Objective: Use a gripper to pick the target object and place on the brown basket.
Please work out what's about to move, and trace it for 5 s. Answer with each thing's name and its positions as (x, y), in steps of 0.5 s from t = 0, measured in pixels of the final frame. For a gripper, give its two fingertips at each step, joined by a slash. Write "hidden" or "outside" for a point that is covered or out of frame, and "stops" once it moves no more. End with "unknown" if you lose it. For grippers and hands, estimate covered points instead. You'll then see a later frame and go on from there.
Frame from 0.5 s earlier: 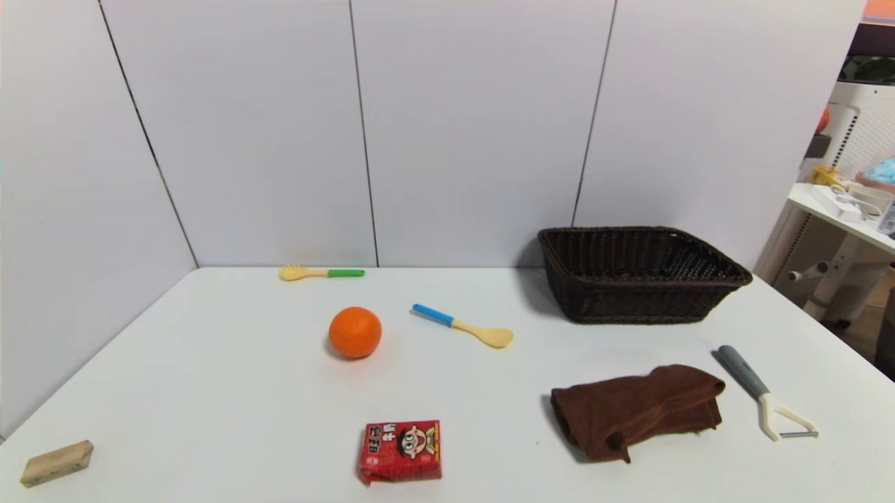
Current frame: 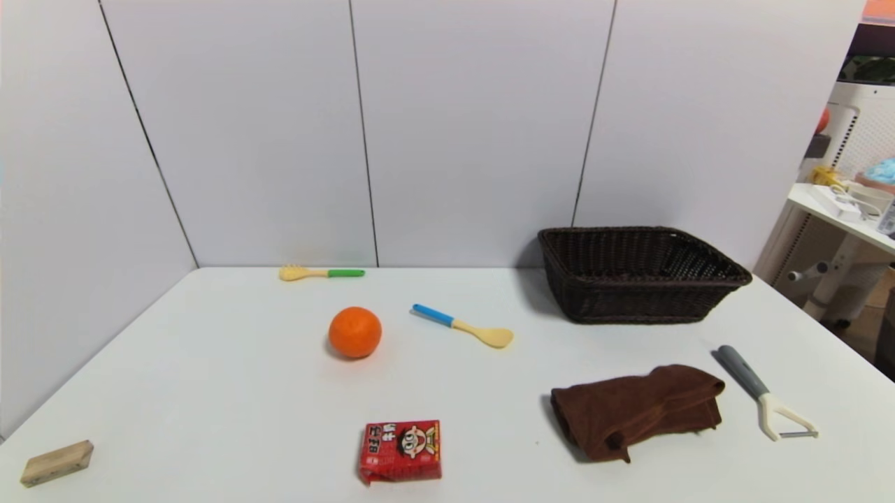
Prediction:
brown cloth: (638, 411) (638, 411) (638, 411) (638, 411) (638, 411) (638, 411) (637, 391) (636, 294) (649, 198) (647, 232) (639, 267)
robot's right gripper: (885, 496)/outside (772, 353)/(834, 284) (707, 409)/(697, 322) (690, 436)/(661, 356) (675, 451)/(643, 375) (660, 431)/(645, 394) (652, 404)/(649, 396) (643, 275)/(643, 268) (666, 193)/(668, 187) (663, 219)/(674, 193) (664, 222)/(687, 187)

